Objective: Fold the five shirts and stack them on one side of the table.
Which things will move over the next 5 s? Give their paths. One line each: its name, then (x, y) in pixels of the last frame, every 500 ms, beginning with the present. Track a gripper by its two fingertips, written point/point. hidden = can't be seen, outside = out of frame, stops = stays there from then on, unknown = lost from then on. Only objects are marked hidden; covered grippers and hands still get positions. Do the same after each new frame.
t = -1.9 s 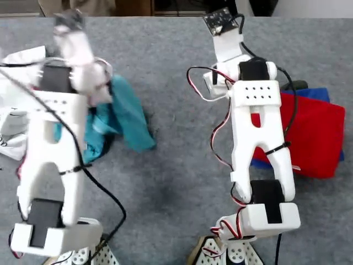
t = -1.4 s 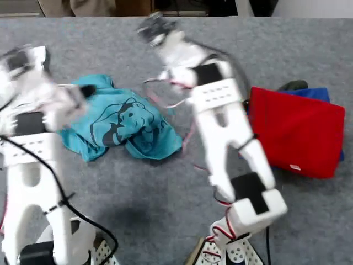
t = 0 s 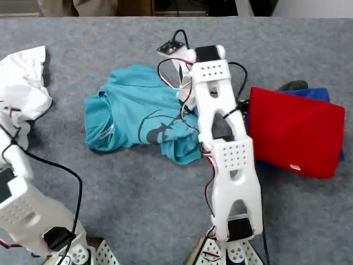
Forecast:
teal printed T-shirt: (145, 115) (147, 115) (150, 115) (152, 115) (161, 117) (140, 116) (117, 100) (108, 88) (148, 117) (164, 124) (169, 125)
left gripper: (17, 137)/(6, 144) (13, 137)/(4, 144) (10, 138)/(3, 144) (7, 138)/(1, 145) (7, 138)/(1, 145) (7, 138)/(1, 145) (7, 138)/(1, 145) (7, 138)/(1, 145) (9, 136)/(2, 144) (56, 102)/(38, 116) (103, 104)/(80, 117)
right gripper: (188, 113)/(195, 111) (163, 119)/(170, 116) (139, 125)/(145, 122) (114, 131)/(120, 127) (131, 96)/(137, 92) (101, 85)/(107, 80) (96, 50)/(101, 45) (117, 27)/(123, 23) (194, 99)/(200, 97) (224, 125)/(230, 122) (207, 118)/(221, 113)

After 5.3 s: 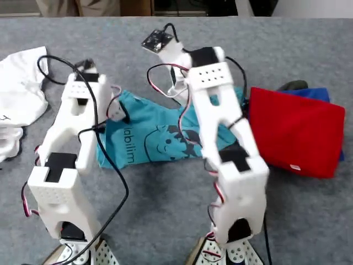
teal printed T-shirt: (170, 126) (170, 126) (170, 125) (168, 120) (156, 124) (141, 131) (126, 137) (126, 138) (130, 139) (133, 138) (133, 137)
left gripper: (128, 122)/(103, 131) (130, 132)/(102, 140) (130, 132)/(101, 140) (126, 131)/(99, 139) (108, 135)/(87, 143) (87, 142)/(72, 148) (66, 148)/(57, 153) (63, 149)/(54, 154) stops
right gripper: (183, 107)/(205, 99) (193, 111)/(202, 108) (198, 96)/(204, 94) (181, 66)/(188, 63) (168, 74)/(174, 71) (156, 93)/(162, 90) (144, 111)/(150, 108) (161, 124)/(168, 121) (184, 136)/(193, 132) (187, 118)/(200, 112) (173, 100)/(189, 93)

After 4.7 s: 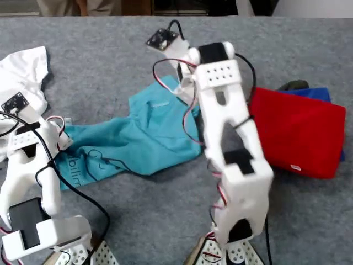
teal printed T-shirt: (133, 137) (133, 137) (133, 137) (133, 137) (133, 137) (134, 137) (134, 135) (130, 135) (127, 134) stops
left gripper: (63, 152)/(56, 155) (63, 152)/(56, 155) (63, 152)/(56, 155) (63, 152)/(56, 155) (63, 152)/(56, 155) (63, 152)/(56, 155) (62, 147)/(54, 152) (58, 126)/(43, 139) (54, 107)/(34, 125) (57, 111)/(34, 128) (60, 121)/(36, 134)
right gripper: (183, 103)/(199, 96) (166, 98)/(182, 91) (168, 96)/(184, 91) (175, 99)/(187, 94) (177, 102)/(185, 99) (178, 99)/(184, 97) (178, 89)/(183, 86) (177, 84)/(182, 82) (175, 81)/(181, 78) stops

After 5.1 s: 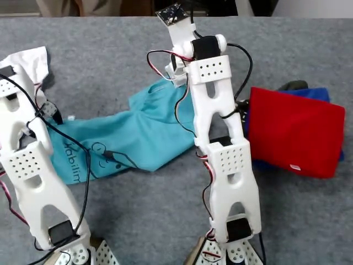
teal printed T-shirt: (127, 134) (124, 132) (114, 124) (120, 128) (121, 140) stops
left gripper: (61, 124)/(36, 135) (48, 124)/(41, 126) (26, 119)/(19, 124) (32, 145)/(18, 159) (39, 146)/(18, 166) (60, 123)/(35, 139) (73, 135)/(52, 149) (75, 137)/(59, 149) (77, 139)/(65, 149) (79, 140)/(68, 150) (79, 143)/(69, 152)
right gripper: (175, 81)/(181, 78) (175, 78)/(181, 76) (177, 60)/(183, 58) (183, 42)/(189, 39) (176, 81)/(182, 78) (174, 87)/(180, 85) stops

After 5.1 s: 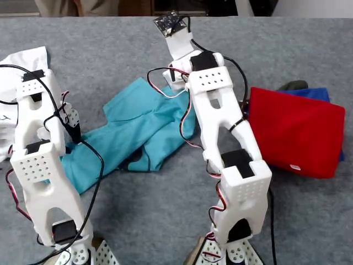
teal printed T-shirt: (121, 140) (121, 140) (120, 139) (121, 135) (114, 117) (113, 106) (138, 141) (130, 171) (104, 200) (107, 201) (110, 201)
left gripper: (79, 143)/(70, 152) (78, 144)/(70, 152) (74, 141)/(68, 146) (64, 121)/(59, 124) (32, 102)/(28, 105) (3, 99)/(0, 103) (1, 155)/(0, 160) (2, 164)/(0, 168) (6, 163)/(4, 167) (19, 172)/(14, 177) (28, 174)/(23, 179)
right gripper: (174, 87)/(180, 85) (174, 87)/(180, 85) (174, 87)/(180, 85) (177, 84)/(183, 82) (189, 50)/(197, 47) (212, 21)/(221, 19) (267, 44)/(281, 42) (268, 31)/(282, 29) (202, 35)/(211, 30) (142, 117)/(152, 109) (132, 173)/(143, 166)

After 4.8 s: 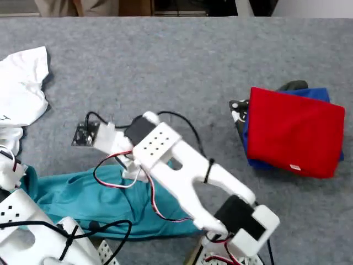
teal printed T-shirt: (109, 202) (110, 201) (131, 174) (136, 167) stops
left gripper: (26, 173)/(21, 178) (30, 174)/(24, 179) (49, 165)/(40, 174) (63, 166)/(43, 178) stops
right gripper: (131, 171)/(145, 161) (135, 178)/(141, 174) (165, 132)/(171, 128) (177, 125)/(188, 119) (136, 125)/(153, 115) (137, 131)/(151, 122) (140, 133)/(151, 126) (143, 135)/(152, 130) (147, 139)/(154, 134) (135, 134)/(146, 126) (140, 139)/(148, 133)

